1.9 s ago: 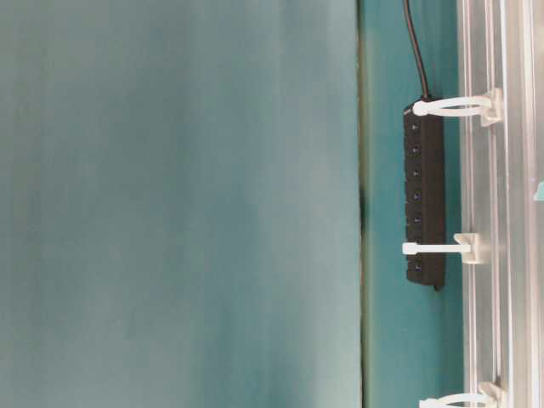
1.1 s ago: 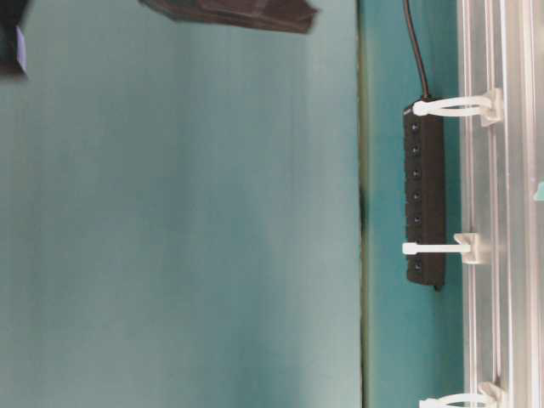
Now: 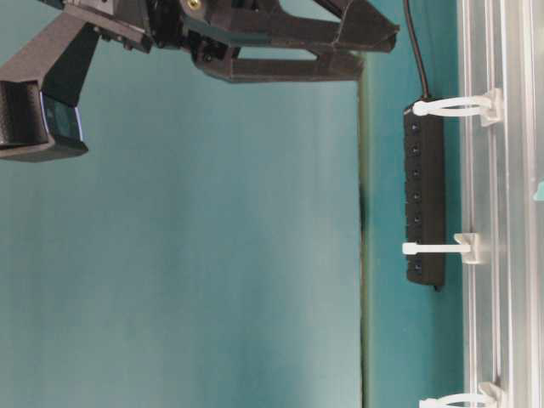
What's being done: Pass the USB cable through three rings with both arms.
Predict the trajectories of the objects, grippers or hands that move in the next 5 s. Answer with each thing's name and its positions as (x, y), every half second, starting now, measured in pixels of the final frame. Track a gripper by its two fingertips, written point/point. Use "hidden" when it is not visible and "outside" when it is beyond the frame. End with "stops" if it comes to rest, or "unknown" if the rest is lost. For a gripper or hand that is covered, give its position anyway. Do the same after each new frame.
right gripper: (398, 34)/(363, 67) (437, 38)/(423, 47) (500, 28)/(460, 51) (536, 31)/(500, 66) (542, 36)/(532, 71) (542, 30)/(542, 65) outside outside outside outside outside

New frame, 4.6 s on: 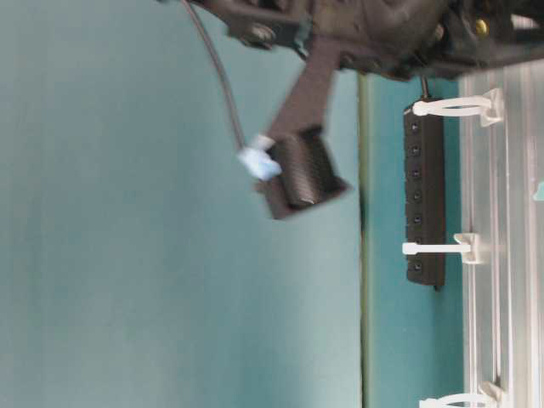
black USB cable: hidden (404, 36) (419, 39) (434, 42) (445, 53) (449, 74) (451, 85) (465, 85) (468, 87) stops
right gripper: outside outside outside outside (469, 14)/(462, 16) (472, 50)/(466, 56) (474, 68)/(468, 75) (488, 68)/(481, 76) (492, 72)/(485, 79) (492, 77)/(485, 84) (491, 81)/(484, 88)
left gripper: outside outside outside outside outside outside (259, 365)/(250, 354) (350, 262)/(334, 259) (418, 205)/(388, 206) (460, 166)/(423, 169) (480, 144)/(441, 155)

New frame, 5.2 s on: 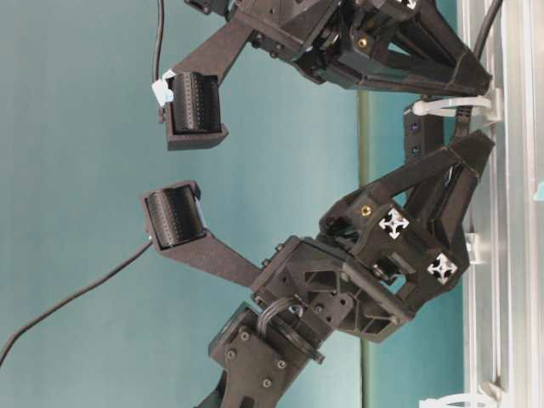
black USB cable: (468, 92) (468, 92) (469, 92) (462, 93) (451, 95) (443, 97) (443, 97) (441, 98) (447, 104) (456, 112) (463, 117)
right gripper: (490, 82)/(484, 88) (491, 82)/(484, 88) (492, 81)/(486, 88) (484, 61)/(455, 78) (460, 51)/(403, 77) (399, 127)/(355, 138) (406, 151)/(378, 153) (404, 160)/(391, 162) (426, 161)/(417, 165) (455, 161)/(447, 167) (467, 170)/(460, 175)
left gripper: (488, 136)/(448, 153) (485, 137)/(460, 145) (482, 140)/(469, 140) (470, 153)/(458, 152) (440, 172)/(430, 169) (377, 176)/(368, 170) (378, 177)/(369, 171) (378, 180)/(369, 171) (346, 208)/(334, 200) (305, 242)/(291, 237) (278, 302)/(266, 291)

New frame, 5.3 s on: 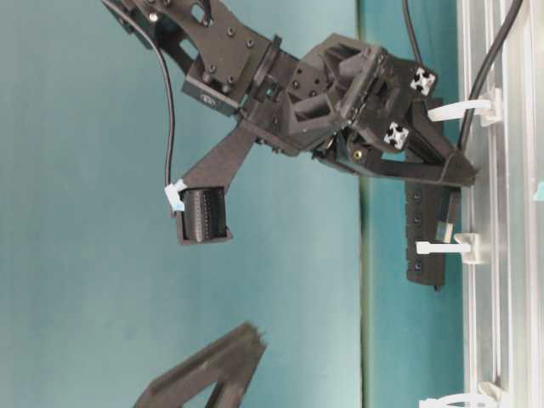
black USB cable: (468, 121) (466, 128) (465, 133) (465, 138) (461, 147) (458, 151) stops
right gripper: (475, 176)/(468, 180) (473, 193)/(465, 198) (473, 201)/(466, 206) (474, 210)/(466, 214) (467, 230)/(459, 233) (464, 237)/(456, 240) stops
left gripper: (262, 340)/(251, 326) (251, 392)/(242, 375) (249, 399)/(239, 385) (248, 405)/(237, 394) (292, 401)/(277, 382) (378, 356)/(354, 343) (438, 318)/(409, 310) (444, 301)/(413, 295) (459, 284)/(422, 282) (458, 280)/(431, 276) (453, 277)/(442, 273)

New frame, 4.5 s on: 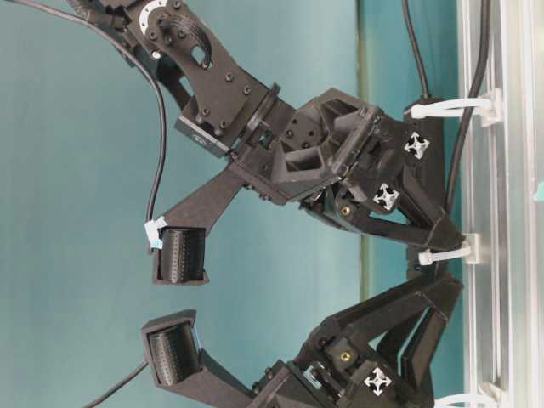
black USB cable: (457, 152) (457, 152) (457, 153) (456, 163) (456, 169) (457, 175) (459, 178) (457, 182) (460, 184) (465, 185) (467, 193)
right gripper: (464, 241)/(456, 244) (464, 241)/(456, 244) (482, 236)/(442, 231) (469, 238)/(438, 232) (430, 281)/(410, 268) (421, 297)/(402, 284) (420, 302)/(407, 298) (422, 305)/(412, 306) (439, 306)/(430, 309) (466, 305)/(458, 310) (480, 318)/(472, 320)
left gripper: (458, 280)/(431, 275) (453, 277)/(442, 273) (455, 279)/(444, 275) (446, 310)/(436, 305) (415, 319)/(405, 313) (393, 321)/(384, 314) (393, 326)/(382, 316) (375, 332)/(354, 320) outside outside outside

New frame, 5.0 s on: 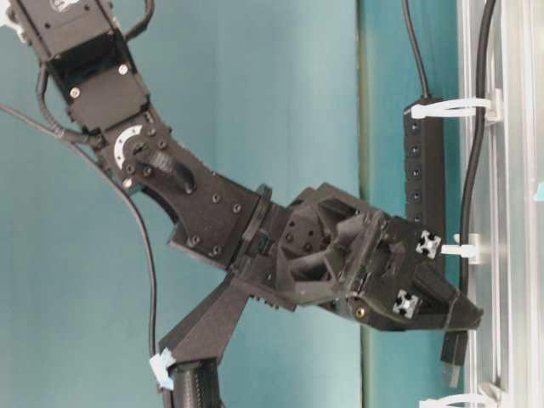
black USB cable: (468, 194) (469, 199) (472, 203) (474, 204) (470, 204) stops
right gripper: (481, 319)/(473, 320) (489, 327)/(480, 330) (491, 354)/(483, 355) (495, 373)/(486, 376) (486, 397)/(478, 400) (485, 400)/(477, 403) stops

